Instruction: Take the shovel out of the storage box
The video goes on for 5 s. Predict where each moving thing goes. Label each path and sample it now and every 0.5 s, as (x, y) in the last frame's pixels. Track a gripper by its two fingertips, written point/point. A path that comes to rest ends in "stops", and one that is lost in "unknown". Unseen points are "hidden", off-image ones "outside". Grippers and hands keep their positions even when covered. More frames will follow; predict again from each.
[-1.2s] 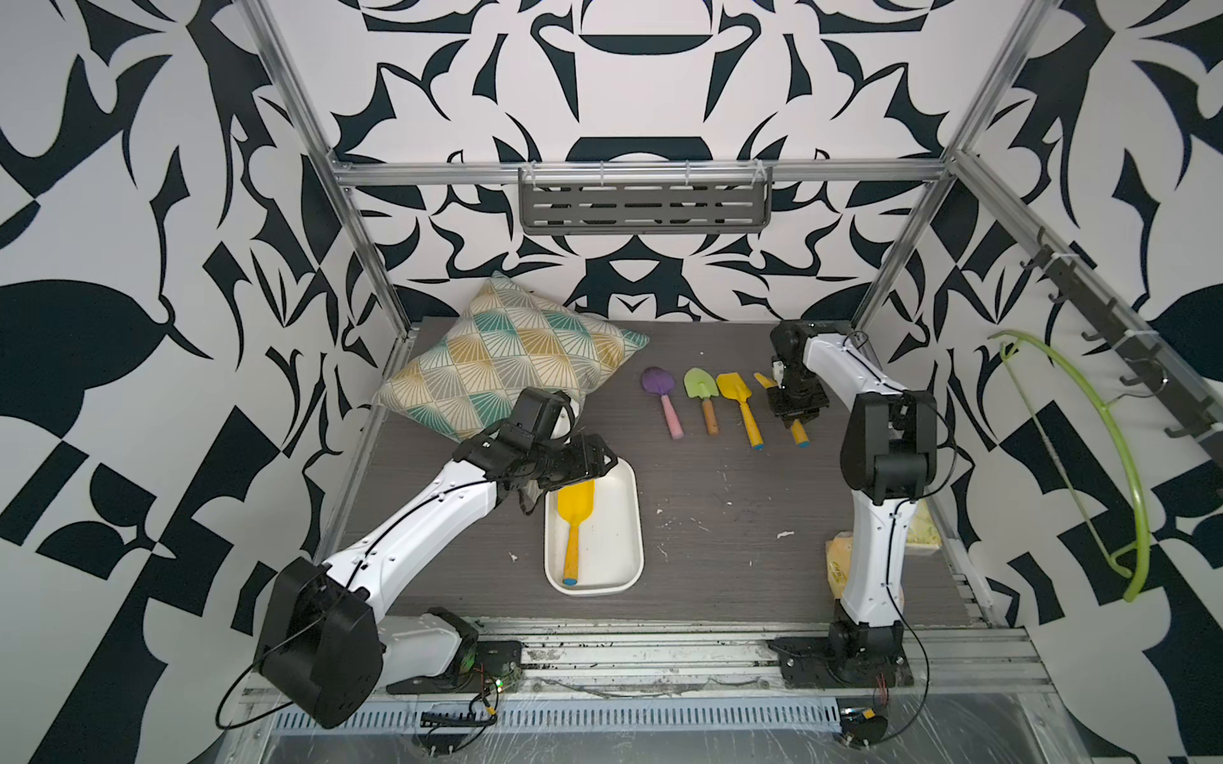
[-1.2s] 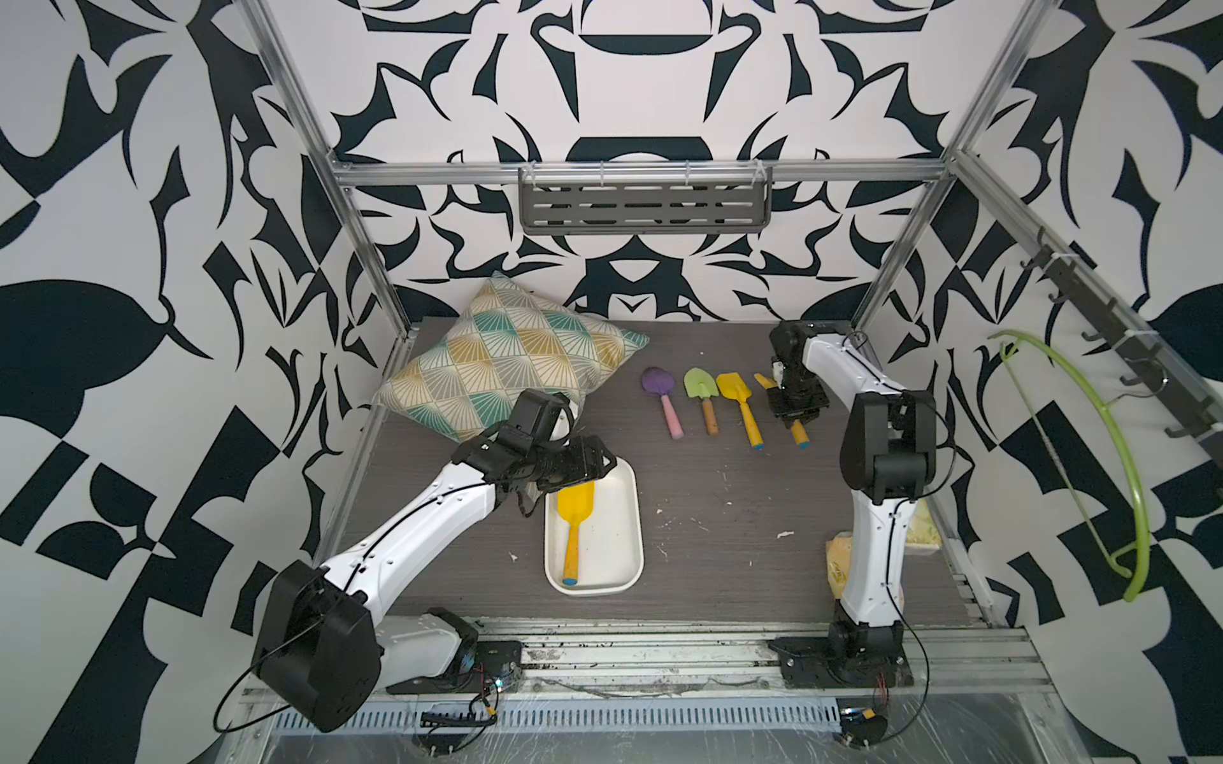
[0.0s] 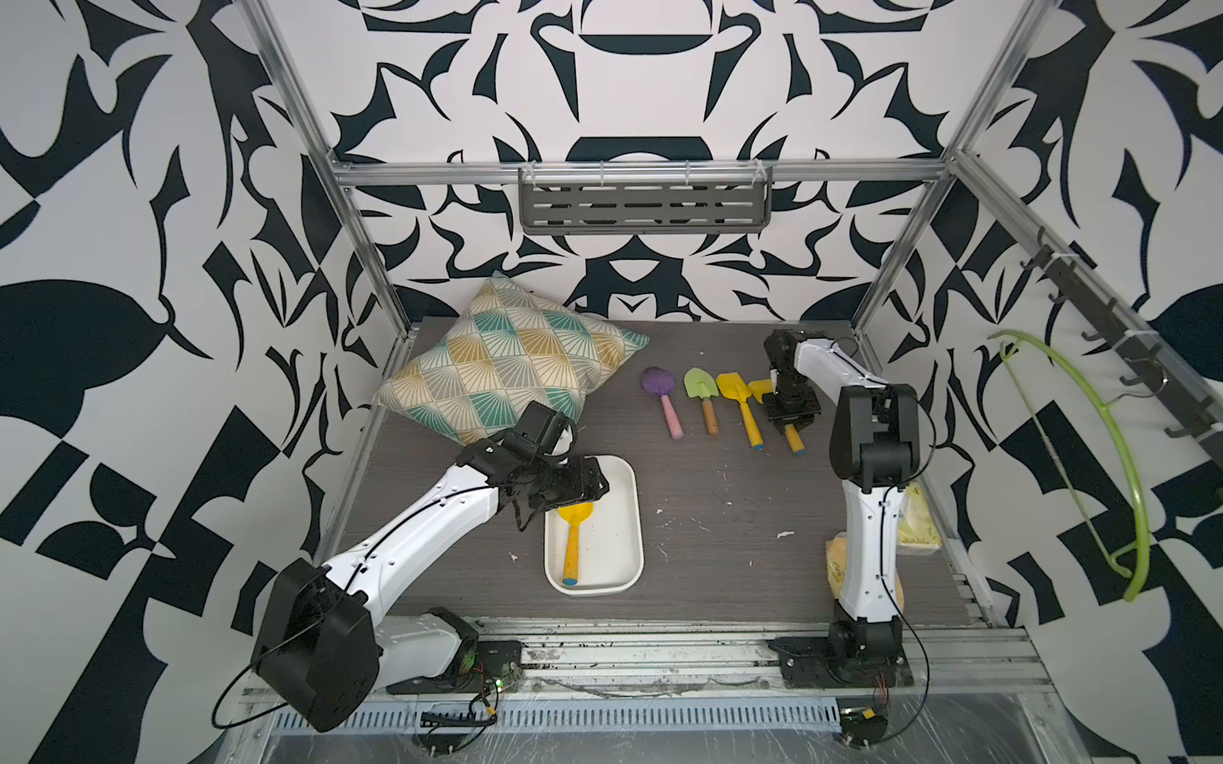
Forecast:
yellow shovel with blue tip: (573, 527) (573, 527) (577, 528) (584, 525) (604, 464) (622, 396) (628, 375) (630, 376) (697, 373) (787, 392) (818, 401)
robot's left gripper: (573, 496)/(608, 489) (561, 523)/(601, 524) (565, 535)/(591, 537) (577, 539)/(587, 539) (606, 489)/(616, 489) (633, 403)/(640, 401) (636, 384)/(641, 381) (643, 387)/(648, 383) (630, 405)/(654, 390) (602, 433)/(639, 423) (600, 434)/(638, 430)
robot's right gripper: (782, 432)/(796, 430) (786, 428)/(802, 427) (792, 404)/(808, 405) (783, 408)/(798, 410) (750, 397)/(761, 400) (675, 415)/(678, 417) (647, 418)/(647, 421) (634, 410)/(635, 413) (679, 404)/(685, 405) (817, 422)/(829, 420) (828, 425)/(839, 423)

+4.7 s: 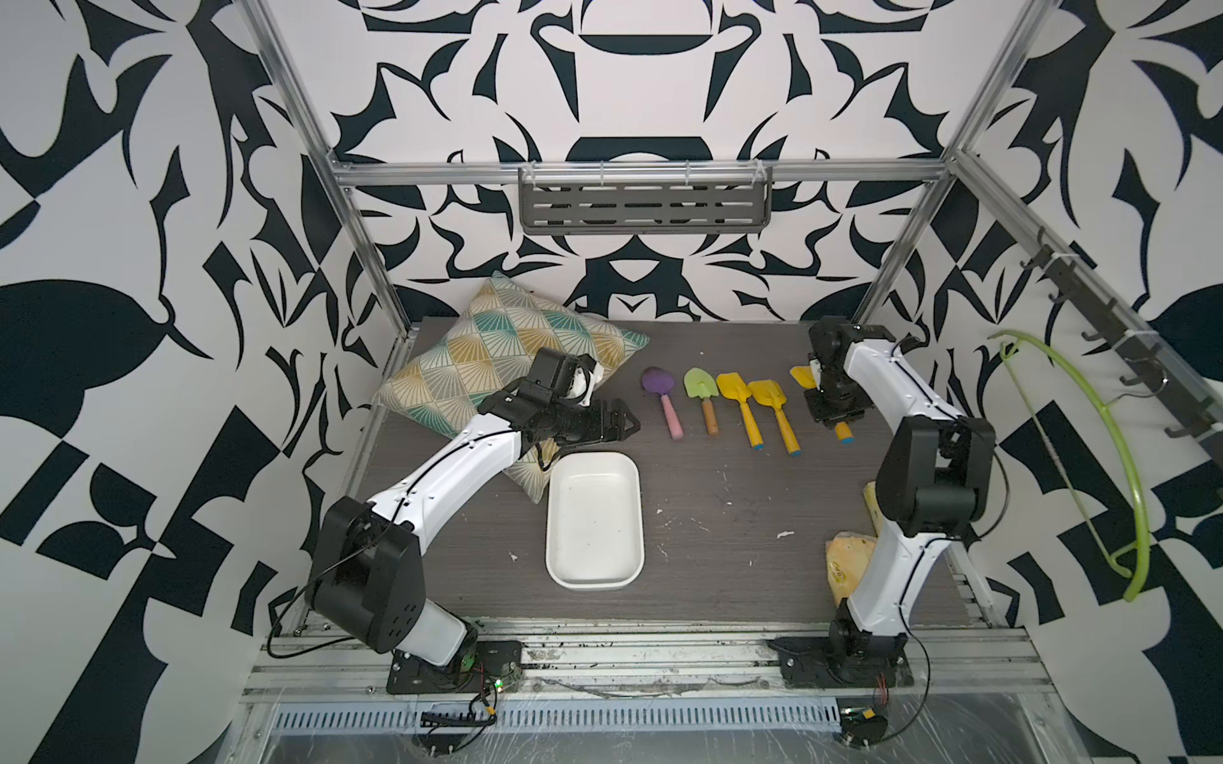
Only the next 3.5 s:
robot's left gripper: (602, 433)/(639, 426) (600, 433)/(638, 430) (600, 439)/(638, 434) (595, 444)/(635, 438) (569, 426)/(616, 424) (480, 422)/(531, 425) (466, 426)/(516, 427) (461, 424)/(508, 423)
robot's right gripper: (831, 426)/(843, 423) (827, 433)/(838, 431) (821, 431)/(832, 429) (817, 438)/(831, 437) (813, 442)/(841, 441) (782, 417)/(825, 422) (773, 434)/(818, 435) (765, 448)/(810, 447)

